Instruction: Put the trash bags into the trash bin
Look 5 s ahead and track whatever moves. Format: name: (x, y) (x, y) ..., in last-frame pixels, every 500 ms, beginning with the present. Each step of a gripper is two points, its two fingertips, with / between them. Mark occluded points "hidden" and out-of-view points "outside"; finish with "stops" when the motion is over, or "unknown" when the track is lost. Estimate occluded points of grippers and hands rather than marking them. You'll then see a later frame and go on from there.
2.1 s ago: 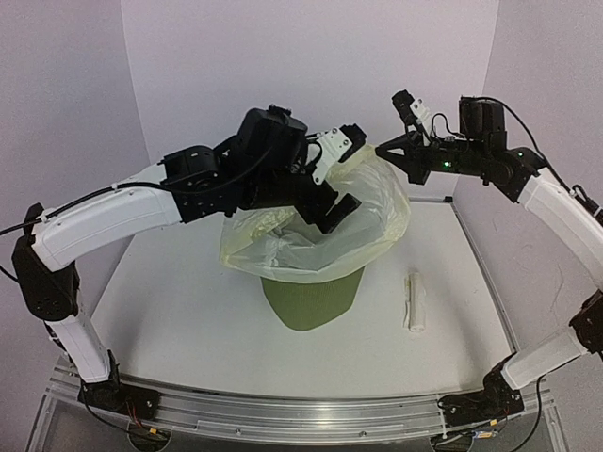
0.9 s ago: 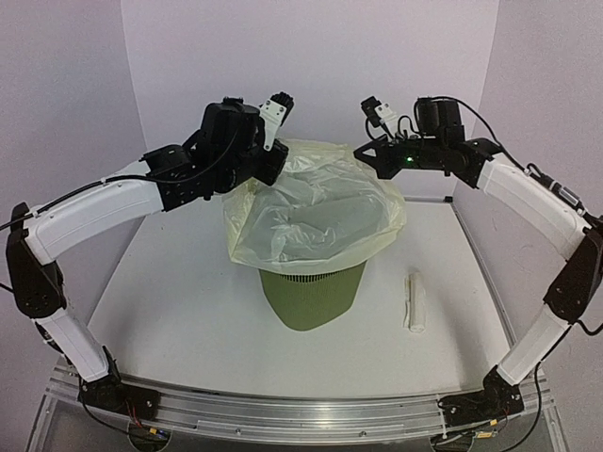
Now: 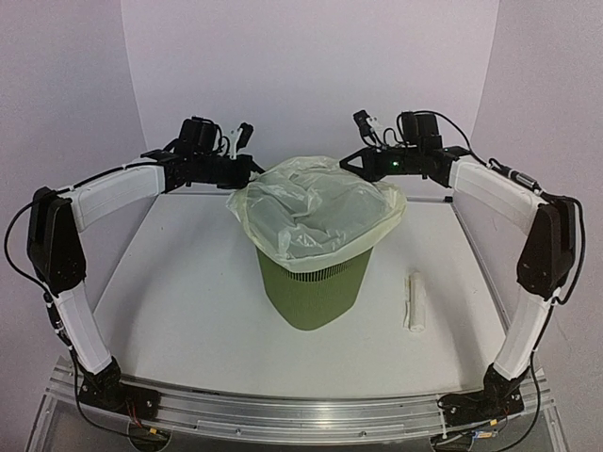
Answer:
pale yellow trash bag: (317, 213) (324, 208) (325, 214) (324, 218) (325, 217) (326, 216) (325, 216) (323, 219) (321, 224) stops
robot's left gripper: (263, 177)/(263, 177) (266, 190)/(266, 190) (260, 203)/(261, 203) (258, 222)/(258, 222) (262, 212)/(263, 213) (263, 208)/(265, 209) (266, 210)/(267, 210) (267, 211)/(267, 211) (266, 211)/(266, 211) (256, 211)/(263, 213) (215, 180)/(246, 183)
robot's right gripper: (344, 166)/(344, 166) (345, 164)/(345, 164) (349, 171)/(349, 171) (365, 192)/(370, 200) (383, 158)/(393, 170) (382, 169)/(394, 174) (368, 171)/(373, 171) (374, 198)/(374, 198) (376, 234)/(376, 234) (392, 213)/(403, 211) (416, 200)/(441, 208)

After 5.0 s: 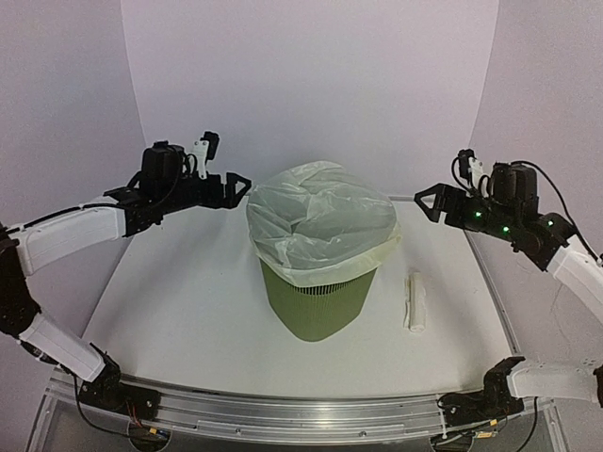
robot's left gripper: (218, 181)/(248, 185) (202, 247)/(227, 239) (221, 244)/(239, 231) (237, 254)/(250, 244) (233, 264)/(246, 256) (230, 257)/(238, 248) (247, 261)/(252, 252) (253, 261)/(257, 253) (259, 258)/(260, 253) (261, 266)/(262, 266) (252, 262)/(265, 256)
robot's right gripper: (416, 197)/(442, 205) (399, 238)/(416, 256) (386, 240)/(399, 262) (379, 264)/(390, 281) (383, 269)/(396, 282) (390, 252)/(401, 265) (392, 246)/(405, 259) (394, 244)/(407, 257) (395, 244)/(408, 256) (393, 247)/(408, 259) (398, 241)/(412, 254)

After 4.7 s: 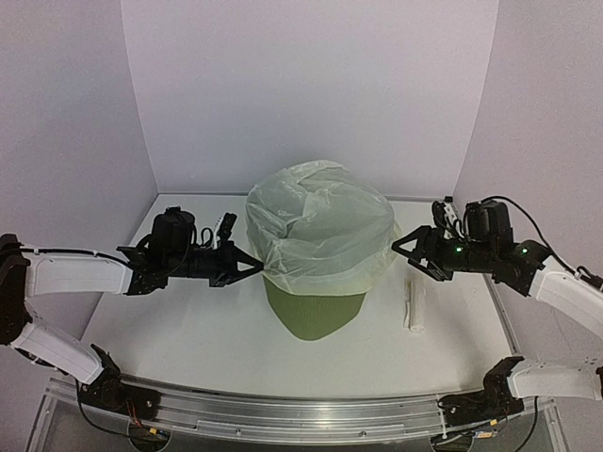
pale yellow trash bag: (321, 230) (325, 229) (326, 229) (328, 232) (321, 232) (318, 228) (325, 220) (330, 216) (330, 218) (333, 228) (329, 237)
robot's left gripper: (261, 266)/(261, 266) (226, 245)/(254, 232) (226, 198)/(254, 185) (261, 204)/(280, 198) (262, 197)/(267, 196) (264, 196)/(268, 195) (265, 196)/(269, 195) (268, 195)/(272, 194) stops
robot's right gripper: (394, 246)/(409, 260) (401, 216)/(416, 228) (331, 171)/(348, 174) (323, 222)/(334, 221) (330, 254)/(343, 250) (318, 244)/(337, 238) (363, 196)/(389, 190) (403, 174)/(438, 177) (401, 206)/(410, 210) (415, 245)/(415, 245) (394, 273)/(394, 273)

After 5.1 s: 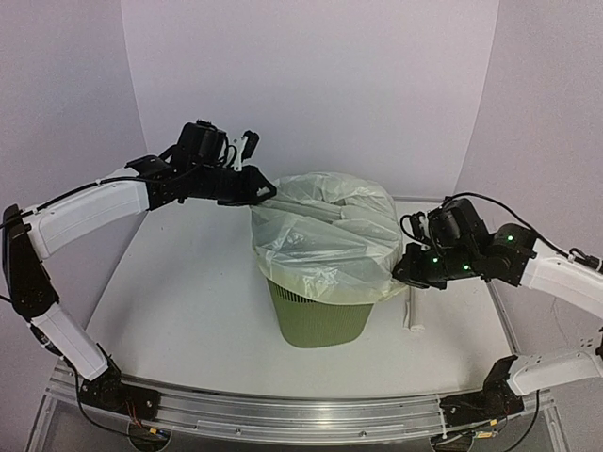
pale yellow trash bag: (328, 238) (331, 242) (332, 243) (332, 244) (333, 246) (336, 248) (337, 249) (337, 249) (336, 246) (334, 242) (333, 241)
robot's left gripper: (270, 194)/(274, 194) (260, 204)/(282, 201) (208, 207)/(241, 196) (223, 248)/(234, 237) (244, 257)/(249, 248) (249, 265)/(250, 256) (259, 262)/(257, 256) (262, 259)/(261, 258) (261, 268)/(261, 268) stops
robot's right gripper: (393, 273)/(393, 273) (396, 271)/(413, 273) (430, 235)/(459, 241) (338, 188)/(357, 191) (310, 237)/(324, 235) (310, 257)/(323, 253) (309, 258)/(323, 254) (307, 262)/(320, 259) (307, 267)/(320, 264) (304, 281)/(319, 277) (300, 276)/(321, 269)

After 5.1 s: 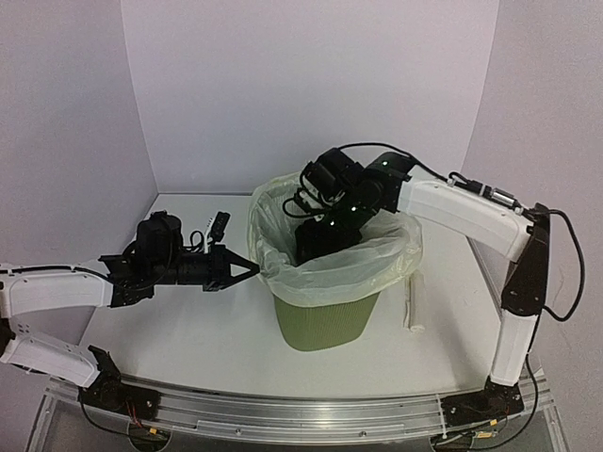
robot's left gripper: (257, 269)/(257, 268) (256, 263)/(256, 263) (216, 226)/(243, 215) (257, 182)/(288, 185) (264, 177)/(283, 179) (270, 181)/(270, 181) (266, 207)/(266, 207) (263, 231)/(264, 231) (217, 194)/(251, 191) (280, 166)/(283, 202) (305, 243)/(301, 275)
robot's right gripper: (299, 258)/(323, 250) (304, 200)/(334, 186) (328, 166)/(353, 155) (332, 169)/(359, 162) (351, 178)/(379, 174) (355, 184)/(382, 181) (356, 202)/(382, 200) (357, 204)/(383, 203) (358, 181)/(385, 180) (343, 167)/(361, 167) (312, 201)/(327, 202)

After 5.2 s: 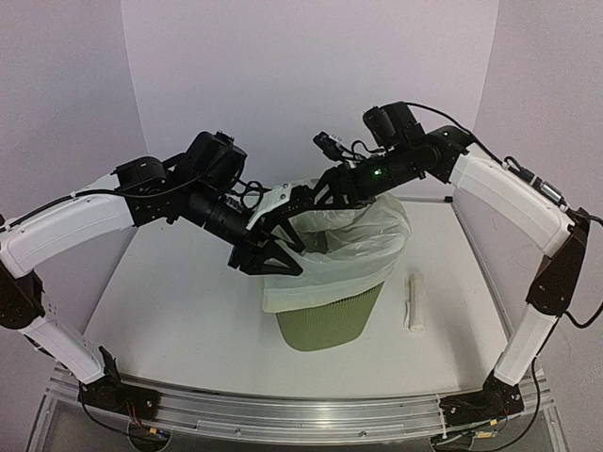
pale yellow trash bag: (329, 244) (328, 244) (322, 242) (324, 239) (325, 236) (325, 235) (326, 234) (320, 222) (322, 226) (325, 233) (324, 233)
robot's left gripper: (303, 250)/(301, 271) (311, 265)/(309, 276) (311, 271)/(311, 273) (311, 271)/(311, 274) (307, 274)/(307, 277) (307, 273)/(306, 276) (313, 245)/(306, 288) (279, 187)/(283, 246) (296, 235)/(303, 282) (284, 199)/(302, 240) (205, 177)/(240, 161)
robot's right gripper: (306, 206)/(319, 206) (301, 237)/(311, 234) (310, 273)/(316, 270) (316, 281)/(322, 276) (318, 292)/(325, 286) (304, 261)/(317, 250) (312, 216)/(335, 199) (369, 167)/(407, 158) (367, 180)/(402, 174) (363, 184)/(397, 179) (391, 179)/(430, 182)

